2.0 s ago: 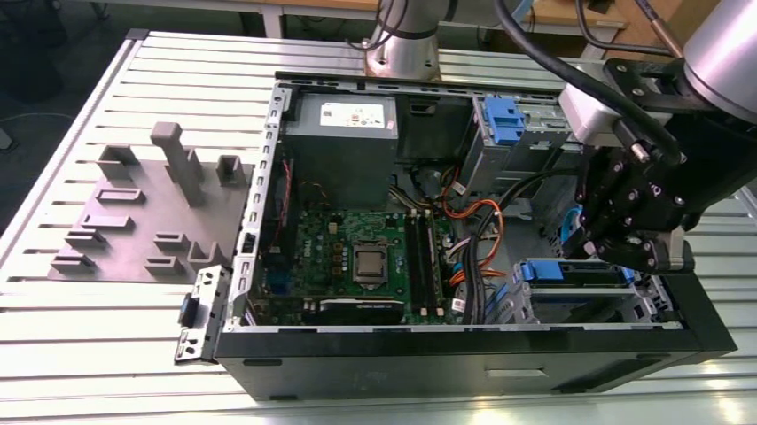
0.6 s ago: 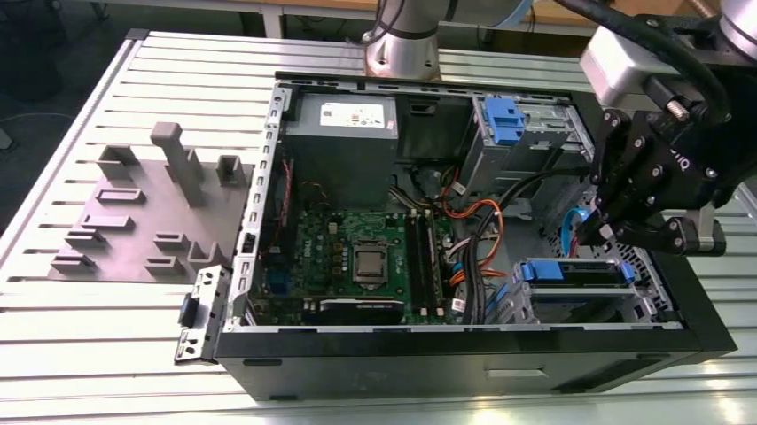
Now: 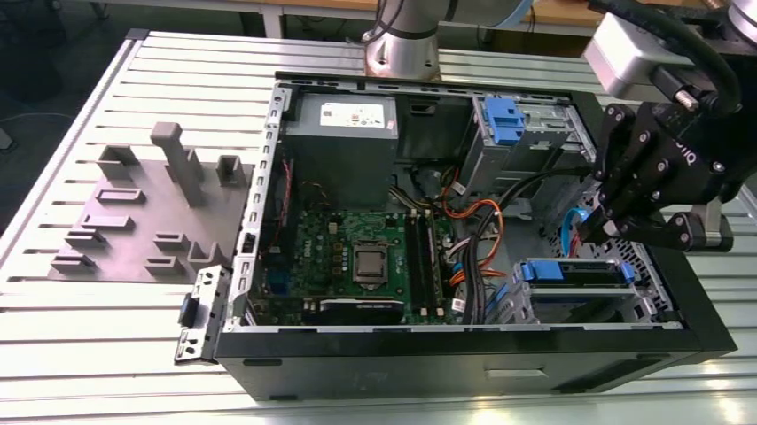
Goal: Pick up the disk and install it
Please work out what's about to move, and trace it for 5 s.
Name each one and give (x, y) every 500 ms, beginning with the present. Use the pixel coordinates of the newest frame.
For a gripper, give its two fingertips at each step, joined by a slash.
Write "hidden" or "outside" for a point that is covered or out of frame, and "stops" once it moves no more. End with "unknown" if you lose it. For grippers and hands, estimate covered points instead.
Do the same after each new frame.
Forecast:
black power connector with red wires: (584, 234) (587, 233) (592, 231) (600, 232) (608, 232) (616, 232) stops
gripper: (593, 234)/(593, 235) (593, 234)/(593, 234) (602, 234)/(603, 235) (621, 236)/(621, 236) (630, 240)/(630, 240) (634, 239)/(634, 239) (629, 230)/(629, 230) (626, 225)/(626, 226) (626, 224)/(627, 224) stops

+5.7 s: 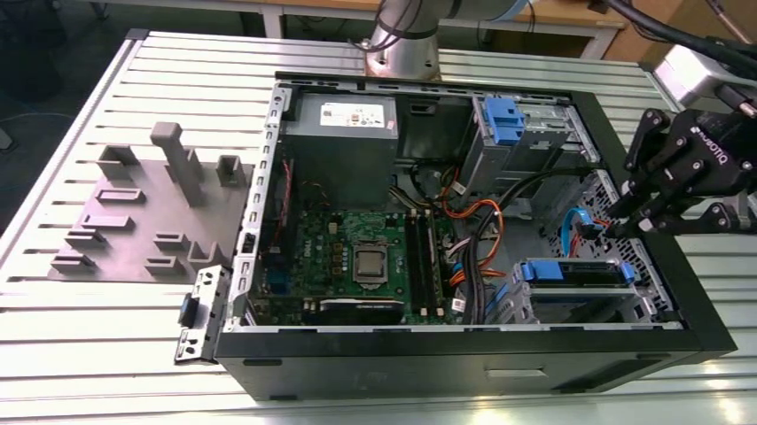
gripper: (618, 216)/(627, 233) (615, 218)/(623, 235) (613, 215)/(622, 233) (613, 218)/(622, 235) (613, 219)/(621, 235) (616, 225)/(619, 230) (617, 224)/(620, 230) (610, 226)/(612, 231) (608, 227)/(611, 232) (609, 229)/(611, 235) (611, 238)/(614, 244)

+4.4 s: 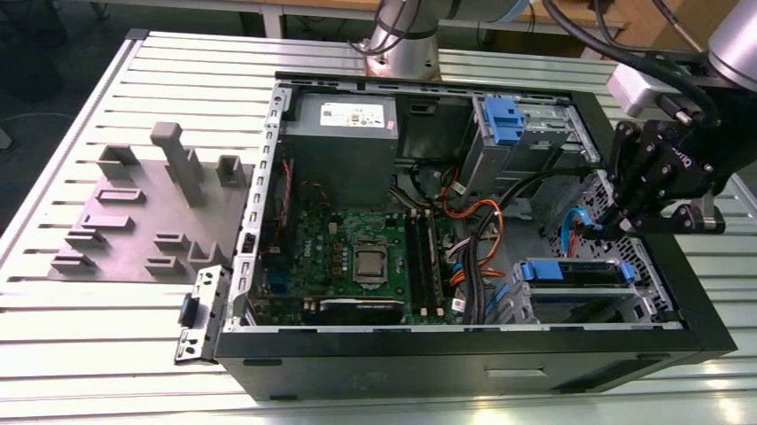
black power connector with red wires: (607, 229) (607, 235) (606, 240) (605, 243) (604, 246) (603, 249) stops
gripper: (609, 229)/(611, 234) (610, 236)/(613, 241) (612, 244)/(615, 250) (611, 247)/(614, 252) (610, 249)/(612, 255) (607, 250)/(610, 256) (605, 252)/(608, 257) stops

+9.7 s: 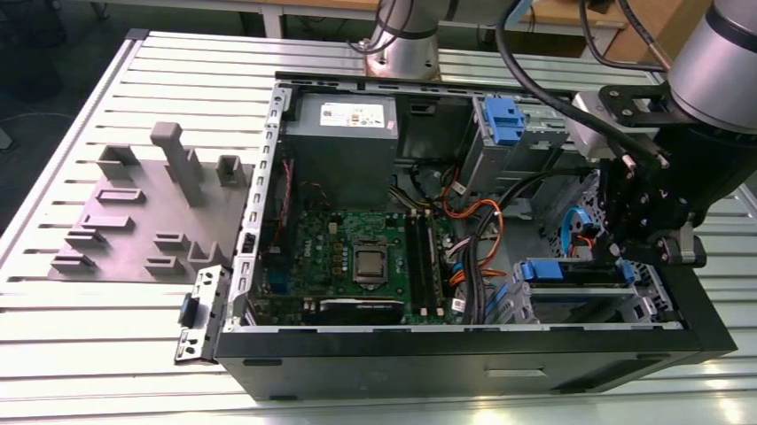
gripper: (605, 256)/(606, 256) (605, 256)/(606, 256) (605, 256)/(605, 256) (596, 256)/(597, 257) (597, 255)/(597, 255) (601, 250)/(601, 250) (598, 247)/(598, 247) (597, 238)/(597, 238) (596, 228)/(596, 229) (592, 224)/(592, 225) (592, 223)/(592, 224)

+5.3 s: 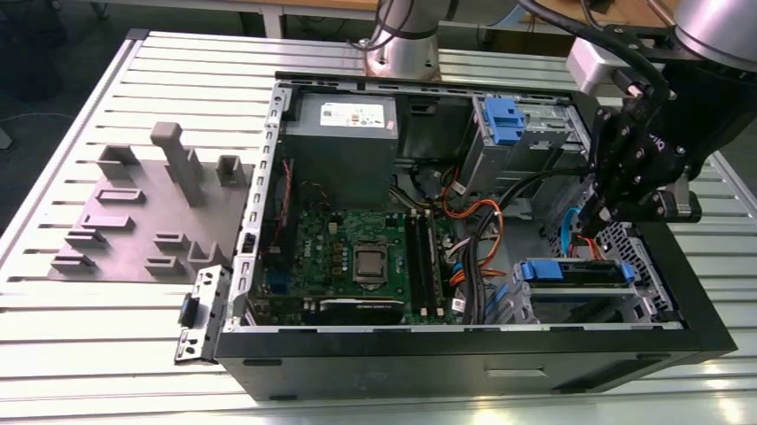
gripper: (592, 222)/(593, 225) (590, 219)/(594, 226) (588, 217)/(593, 230) (585, 220)/(590, 233) (583, 223)/(588, 235) (584, 227)/(587, 232) (585, 228)/(587, 233) (583, 233)/(586, 238) (584, 234)/(586, 239) (581, 233)/(583, 239) (580, 239)/(582, 245)

